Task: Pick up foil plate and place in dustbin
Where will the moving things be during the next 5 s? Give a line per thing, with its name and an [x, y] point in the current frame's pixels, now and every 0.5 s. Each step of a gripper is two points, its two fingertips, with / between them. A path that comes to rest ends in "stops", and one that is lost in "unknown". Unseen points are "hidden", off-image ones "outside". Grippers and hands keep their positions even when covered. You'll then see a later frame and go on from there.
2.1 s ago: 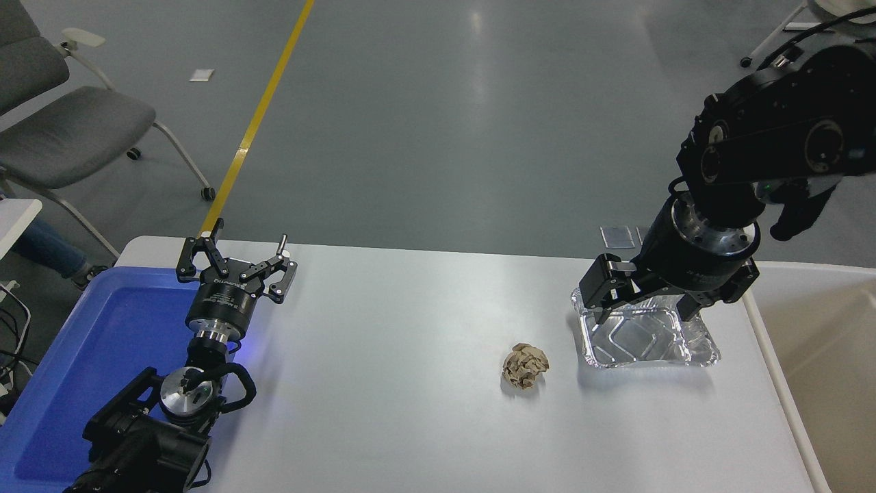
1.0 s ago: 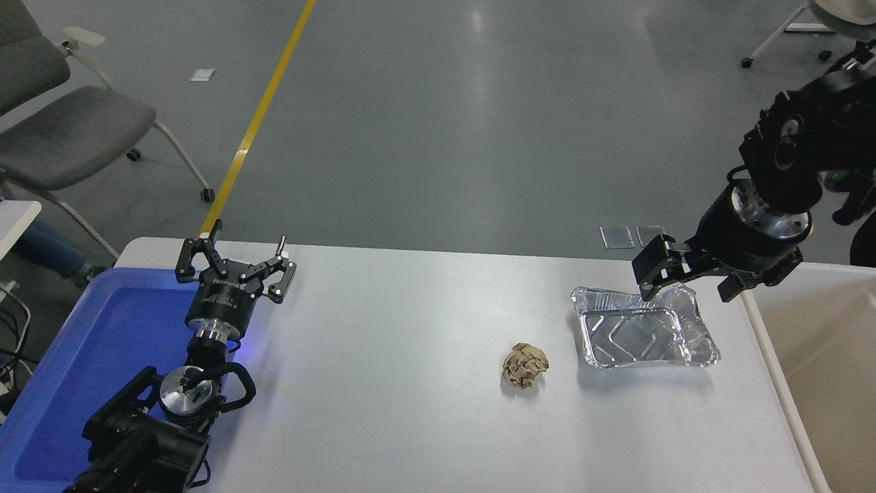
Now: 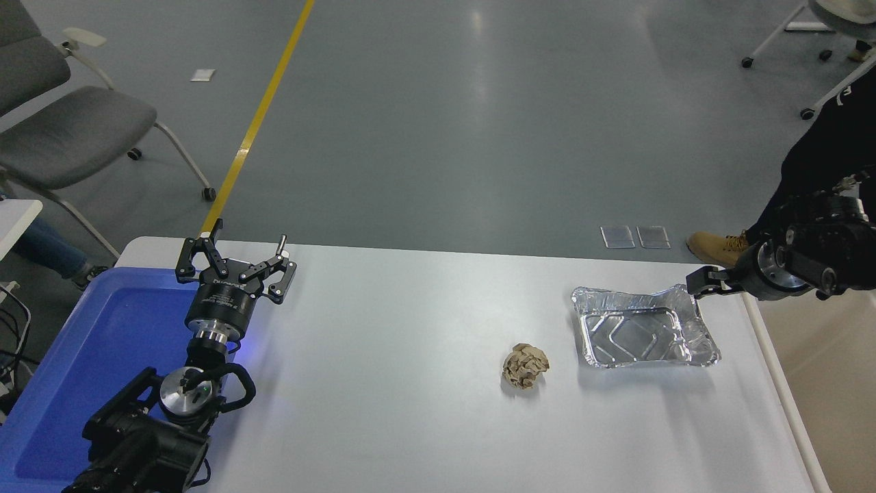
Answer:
silver foil tray: [645, 329] [645, 329] [645, 329] [641, 328] [638, 321] [641, 312] [654, 278] [696, 194] [778, 123] [845, 86] hidden
right gripper: [693, 294]/[732, 290] [671, 305]/[690, 306] [661, 318]/[675, 324] [666, 329]/[673, 337] [671, 332]/[676, 341] [678, 328]/[681, 337] [698, 289]/[701, 299] [757, 201]/[757, 215] outside outside outside

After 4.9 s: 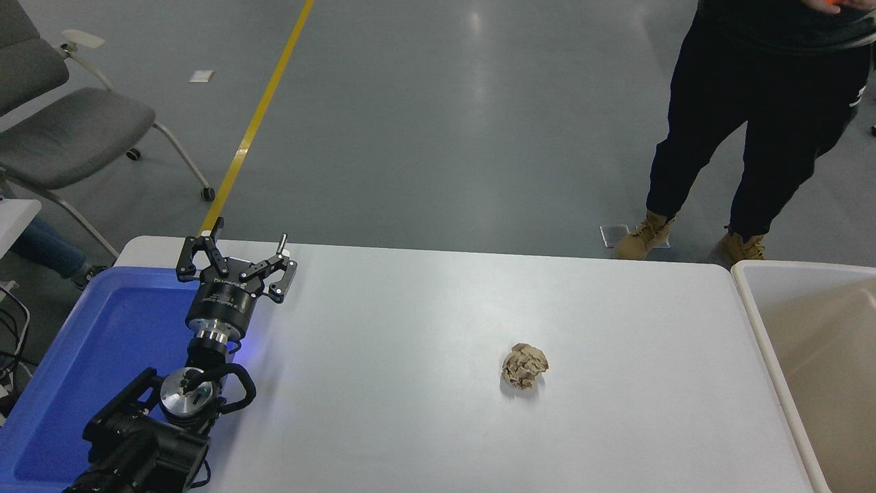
silver foil tray: hidden hidden [875, 316] [875, 362] hidden hidden hidden hidden hidden hidden hidden
right gripper: outside outside outside outside outside outside [839, 174]/[860, 275] [793, 116]/[803, 131] [746, 60]/[756, 67] [672, 114]/[672, 127] [617, 214]/[625, 226]

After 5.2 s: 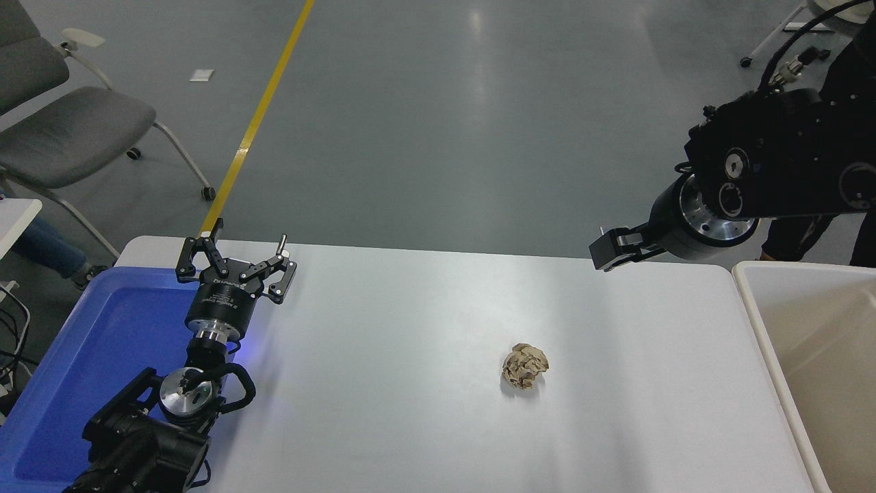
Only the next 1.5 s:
right gripper: [594, 256]/[605, 267] [574, 294]/[585, 305] [595, 311]/[677, 310] [611, 319]/[697, 322]

